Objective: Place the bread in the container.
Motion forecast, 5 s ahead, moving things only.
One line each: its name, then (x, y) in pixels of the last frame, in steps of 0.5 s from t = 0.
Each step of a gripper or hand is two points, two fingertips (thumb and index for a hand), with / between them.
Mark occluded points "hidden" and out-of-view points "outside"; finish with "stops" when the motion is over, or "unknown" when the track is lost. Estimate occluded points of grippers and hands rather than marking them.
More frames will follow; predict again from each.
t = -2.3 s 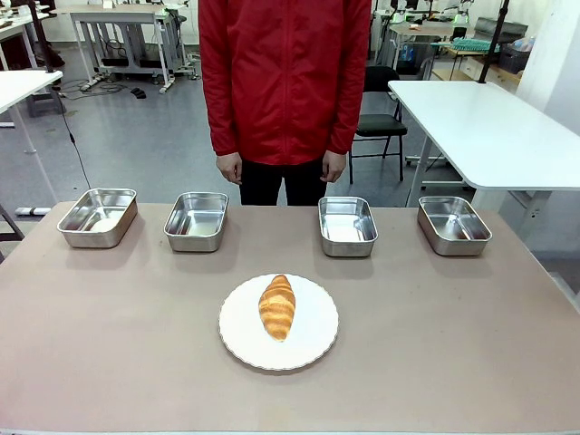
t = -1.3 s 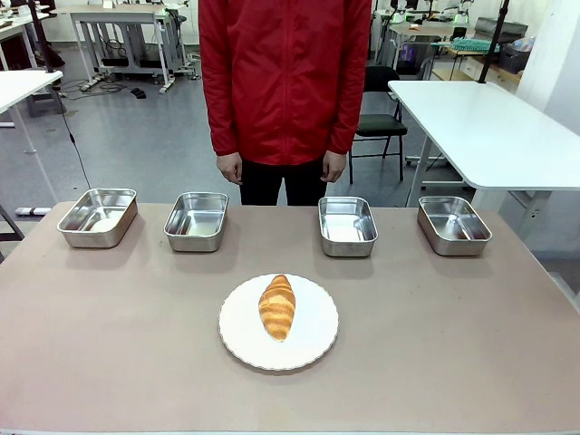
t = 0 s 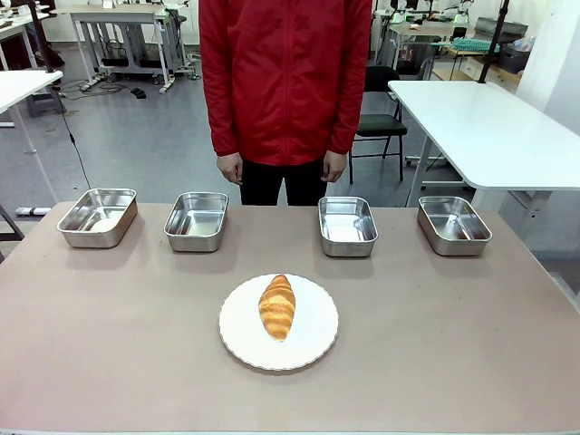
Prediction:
human hand on the left: (239, 180)/(239, 184) (239, 180)/(239, 184) (239, 180)/(239, 184) (239, 180)/(239, 184) (237, 180)/(237, 185) (150, 174)/(136, 181) (145, 183)/(119, 189) (150, 186)/(118, 189) stops
human hand on the right: (325, 177)/(322, 180) (325, 177)/(322, 180) (325, 177)/(322, 180) (324, 177)/(322, 180) (324, 177)/(322, 180) (327, 175)/(324, 179) (338, 174)/(334, 177) (356, 173)/(353, 176) (358, 174)/(355, 178) (343, 176)/(340, 180) (321, 179)/(318, 182)
robot's left gripper: outside outside outside outside outside outside outside outside outside (12, 131)/outside (113, 151)/(81, 148)

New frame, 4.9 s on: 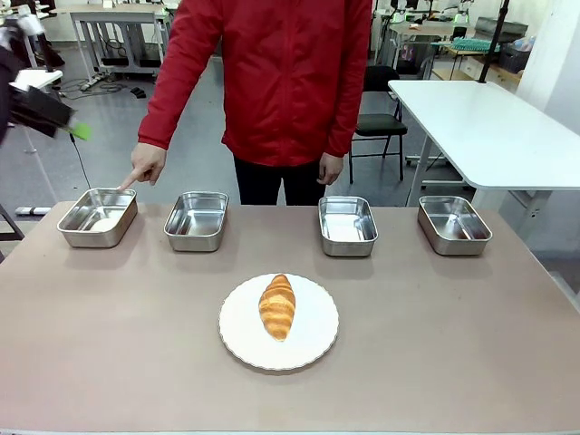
golden croissant: (277, 307) (277, 307) (277, 307) (277, 307) (277, 307) (277, 307) (277, 307) (277, 307) (277, 308) (276, 309) (277, 294)
robot's left gripper: (91, 138)/(62, 135) (178, 220)/(141, 217) (184, 228)/(147, 225) (230, 248)/(190, 245) (293, 279)/(248, 279) (303, 294)/(258, 294) (299, 301)/(254, 301) (299, 310)/(256, 310) (293, 313)/(266, 312) (292, 313)/(265, 312) (294, 298)/(266, 296)

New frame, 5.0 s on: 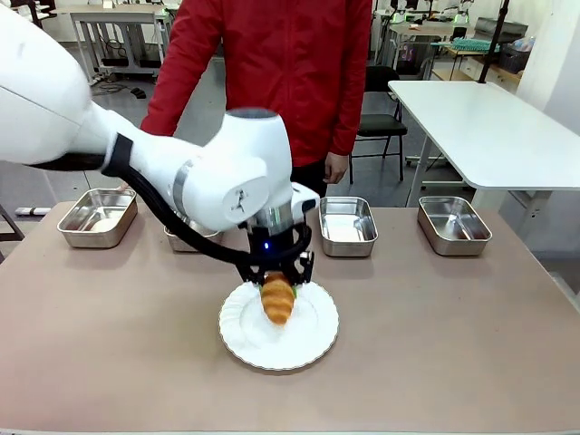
golden croissant: (277, 294) (192, 210) (122, 200) (118, 198) (97, 191) (88, 190) (94, 199) (103, 214) stops
human hand on the left: (150, 184)/(118, 189) (150, 184)/(119, 190) (150, 184)/(119, 190) (150, 184)/(119, 190) (150, 184)/(119, 190) (150, 184)/(119, 190) (150, 184)/(119, 190) (150, 184)/(119, 190) (150, 184)/(119, 190) (178, 181)/(156, 186) (225, 176)/(219, 179)
robot's left gripper: (294, 298)/(266, 296) (221, 217)/(193, 215) (143, 202)/(118, 198) (144, 201)/(119, 198) (113, 193)/(90, 190) (110, 195)/(89, 192) (115, 206)/(95, 203) (115, 204)/(87, 200) (115, 204)/(84, 200) (116, 203)/(84, 199) (110, 192)/(77, 185)

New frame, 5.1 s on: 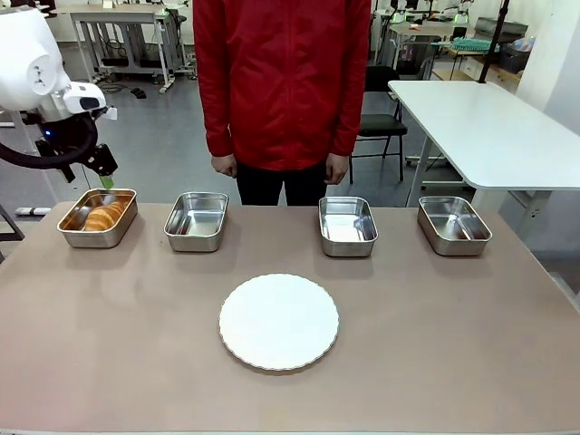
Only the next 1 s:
robot's left gripper: (107, 188)/(72, 181) (93, 210)/(51, 209) (87, 232)/(42, 232)

